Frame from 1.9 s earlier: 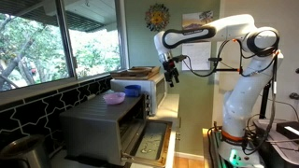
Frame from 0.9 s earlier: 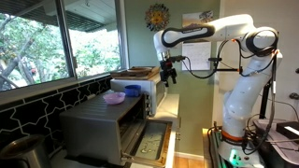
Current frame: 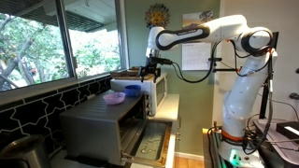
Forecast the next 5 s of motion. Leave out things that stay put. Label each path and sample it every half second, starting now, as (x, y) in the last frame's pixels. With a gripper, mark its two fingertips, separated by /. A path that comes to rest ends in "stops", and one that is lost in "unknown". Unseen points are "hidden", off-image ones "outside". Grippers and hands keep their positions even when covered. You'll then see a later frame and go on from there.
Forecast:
blue plastic cup: (133, 91) (133, 91) (133, 91) (133, 91) (133, 91) (133, 90) (132, 90) (134, 83) (131, 82) (128, 82) (125, 81)
gripper: (154, 82)/(143, 82) (151, 85)/(139, 86) (146, 86)/(135, 86) (145, 88)/(135, 88) (143, 89)/(137, 90) (141, 90)/(139, 90) (140, 89)/(139, 89) (141, 82)/(140, 83) (138, 79)/(138, 79) (133, 79)/(132, 79) (131, 76)/(131, 76)

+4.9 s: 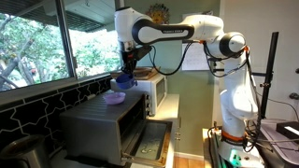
blue plastic cup: (126, 81) (123, 80) (121, 80) (119, 81) (117, 80) (116, 78) (114, 78) stops
gripper: (131, 76)/(131, 77) (129, 73)/(128, 74) (126, 73)/(126, 74) (124, 73)/(124, 74) (122, 72)/(122, 73) (121, 70)/(121, 71) (120, 70)/(119, 71) (118, 70)/(118, 71) (117, 71)/(117, 72) stops

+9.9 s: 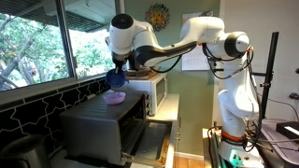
blue plastic cup: (115, 78) (123, 76) (128, 77) (132, 79) (132, 81) (130, 83) (128, 85) (129, 88) stops
gripper: (119, 70)/(119, 71) (128, 70)/(128, 71) (136, 74)/(136, 75) (139, 75)/(139, 76) (139, 78)/(138, 78) (137, 81)/(137, 81) (135, 83)/(135, 84) (137, 87)/(136, 87) stops

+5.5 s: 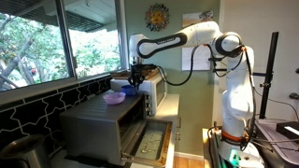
pink plastic bowl: (114, 98) (114, 98) (114, 98) (114, 98) (114, 98) (114, 98) (114, 98) (114, 98) (115, 96) (120, 95) (133, 99)
gripper: (138, 89)/(135, 90) (140, 84)/(131, 85) (141, 83)/(129, 83) (141, 84)/(127, 85) (139, 85)/(125, 85) (134, 89)/(120, 88) (130, 94)/(120, 94) (126, 96)/(124, 96) (125, 95)/(125, 95) (129, 92)/(129, 92) (142, 95)/(141, 95)

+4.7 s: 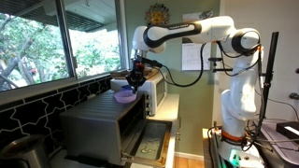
pink plastic bowl: (125, 96) (139, 102) (150, 113) (147, 117) (143, 118) (139, 116) (136, 115) (133, 116) (131, 116) stops
gripper: (135, 93)/(134, 93) (148, 98)/(147, 98) (157, 109)/(157, 109) (157, 114)/(156, 114) (153, 115)/(152, 115) (149, 114)/(149, 114) (146, 114)/(146, 114) (143, 115)/(142, 114) (140, 115)/(140, 115) stops

